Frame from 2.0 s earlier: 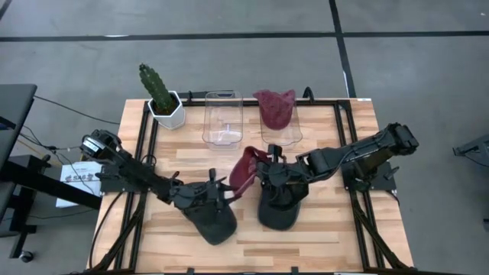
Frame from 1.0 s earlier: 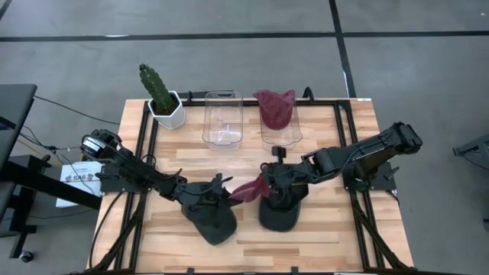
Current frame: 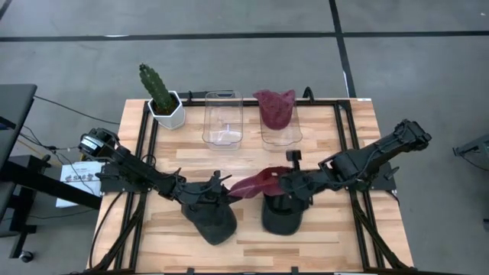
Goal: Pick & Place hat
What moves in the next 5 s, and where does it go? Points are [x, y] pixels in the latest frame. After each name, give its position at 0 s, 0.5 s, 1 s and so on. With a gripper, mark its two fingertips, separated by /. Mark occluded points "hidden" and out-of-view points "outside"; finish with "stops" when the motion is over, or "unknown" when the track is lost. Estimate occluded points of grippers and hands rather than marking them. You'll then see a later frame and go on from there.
maroon cap: [261, 183] [264, 196] [267, 205] [263, 215] [264, 214] [265, 210] [256, 178] [250, 164] [246, 176] [248, 180] [253, 191]
robot's left gripper: [240, 199]/[240, 200] [241, 202]/[241, 202] [235, 223]/[235, 223] [228, 224]/[228, 224] [228, 223]/[228, 224] [228, 220]/[227, 221] [226, 181]/[226, 182] [225, 184]/[225, 185] [224, 187]/[224, 188] [226, 184]/[225, 185] [229, 196]/[229, 196]
robot's right gripper: [277, 181]/[277, 180] [291, 219]/[291, 219] [278, 185]/[278, 184] [284, 215]/[284, 215] [285, 212]/[280, 202] [285, 149]/[289, 141] [307, 124]/[311, 120] [288, 124]/[292, 121] [247, 146]/[250, 141] [238, 155]/[240, 151] [243, 161]/[243, 156]

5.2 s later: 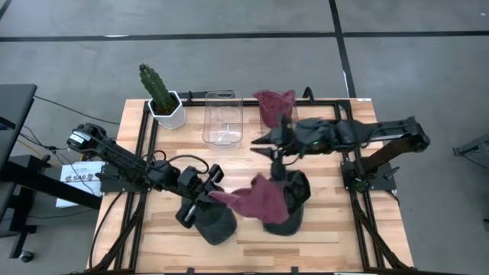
maroon cap: [255, 199] [251, 185] [246, 171] [248, 166] [252, 179] [254, 187] [255, 191] stops
robot's left gripper: [227, 205]/[226, 205] [223, 197]/[223, 197] [229, 176]/[229, 177] [232, 178]/[232, 179] [228, 194]/[228, 195] [229, 191]/[229, 192] [229, 194]/[229, 195] [229, 195]/[229, 196] [226, 199]/[226, 200] [229, 197]/[229, 198] [229, 196]/[229, 196]
robot's right gripper: [251, 149]/[251, 144] [274, 132]/[277, 127] [275, 135]/[278, 130] [256, 127]/[259, 124] [259, 129]/[262, 126] [246, 165]/[247, 160] [250, 162]/[251, 158] [251, 161]/[252, 157] [261, 161]/[262, 157] [289, 190]/[289, 186] [291, 223]/[289, 217]

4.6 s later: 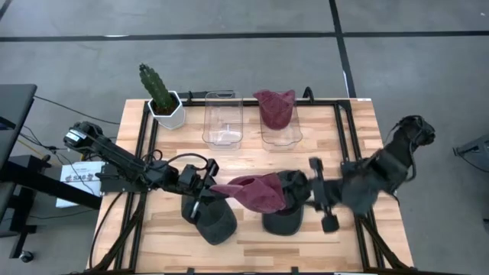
maroon cap: [254, 192] [254, 192] [254, 192] [253, 187] [251, 179] [253, 167] [266, 141] [277, 119] [276, 113] stops
robot's left gripper: [229, 196]/[229, 197] [229, 196]/[229, 197] [229, 196]/[229, 197] [229, 196]/[229, 197] [231, 189]/[230, 194] [238, 166]/[235, 180] [241, 146]/[241, 159] [239, 139]/[241, 151] stops
robot's right gripper: [293, 201]/[292, 196] [290, 221]/[288, 214] [281, 212]/[280, 194] [274, 209]/[273, 193] [271, 197]/[271, 196] [275, 170]/[275, 169] [283, 132]/[283, 131] [289, 106]/[289, 105] [285, 98]/[285, 97] [288, 99]/[288, 98] [281, 104]/[281, 103]

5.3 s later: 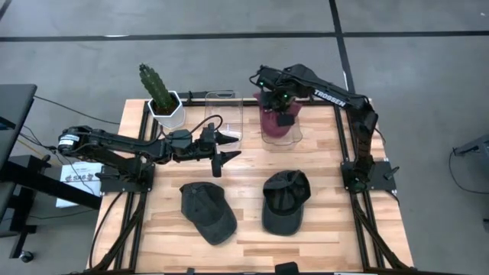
robot's left gripper: [239, 141]/[241, 153] [239, 141]/[241, 153] [239, 141]/[241, 153] [238, 141]/[241, 153] [238, 148]/[240, 159] [237, 161]/[238, 173] [242, 180]/[243, 191] [250, 192]/[250, 204] [249, 189]/[250, 201] [248, 196]/[249, 207] [246, 205]/[246, 217]
robot's right gripper: [277, 109]/[277, 108] [278, 105]/[278, 103] [279, 109]/[278, 99] [287, 108]/[288, 96] [284, 110]/[286, 98] [288, 139]/[290, 126] [296, 162]/[301, 151] [281, 197]/[282, 184] [277, 235]/[273, 221] [271, 243]/[268, 230] [283, 233]/[282, 220]

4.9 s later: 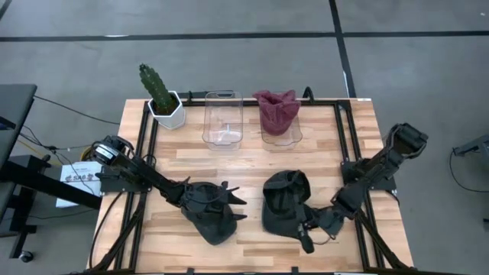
black cap: [285, 202] [285, 202] [285, 202] [285, 202] [285, 202] [285, 202] [283, 202] [267, 196] [261, 187] [258, 170] [254, 163]
robot's left gripper: [246, 205]/[246, 217] [246, 205]/[246, 218] [244, 207]/[242, 220] [233, 201]/[230, 214] [229, 201]/[227, 213] [229, 201]/[227, 213] [229, 201]/[227, 213] [229, 201]/[227, 213] [228, 201]/[225, 214] [208, 194]/[201, 208] [221, 192]/[217, 204]
robot's right gripper: [279, 235]/[277, 222] [291, 230]/[292, 217] [289, 229]/[292, 220] [297, 222]/[301, 214] [303, 215]/[309, 209] [293, 218]/[301, 213] [292, 217]/[293, 216] [284, 206]/[284, 206] [278, 191]/[278, 191] [276, 179]/[276, 179] [274, 171]/[274, 171]

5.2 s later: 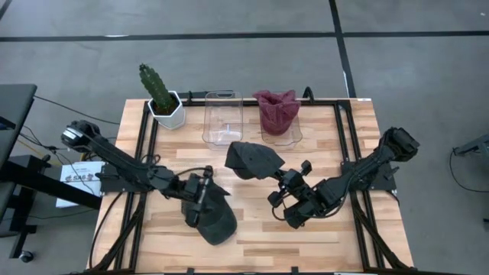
black cap: [253, 160] [251, 164] [252, 166] [252, 165] [251, 165] [247, 170] [247, 172] [247, 173] [248, 174] [245, 171] [242, 172]
robot's left gripper: [230, 196]/[226, 208] [245, 177]/[245, 187] [247, 169]/[247, 169] [247, 164]/[247, 164] [257, 149]/[257, 149] [263, 124]/[263, 124] [262, 115]/[262, 115] [254, 141]/[254, 141] [241, 126]/[241, 126] [217, 142]/[217, 143] [220, 232]/[220, 233]
robot's right gripper: [273, 169]/[273, 169] [271, 172]/[271, 172] [272, 173]/[272, 173] [272, 172]/[272, 172] [266, 172]/[266, 172] [267, 182]/[267, 182] [267, 181]/[267, 181] [268, 179]/[268, 179] [270, 183]/[270, 183] [269, 180]/[269, 179] [266, 178]/[266, 178]

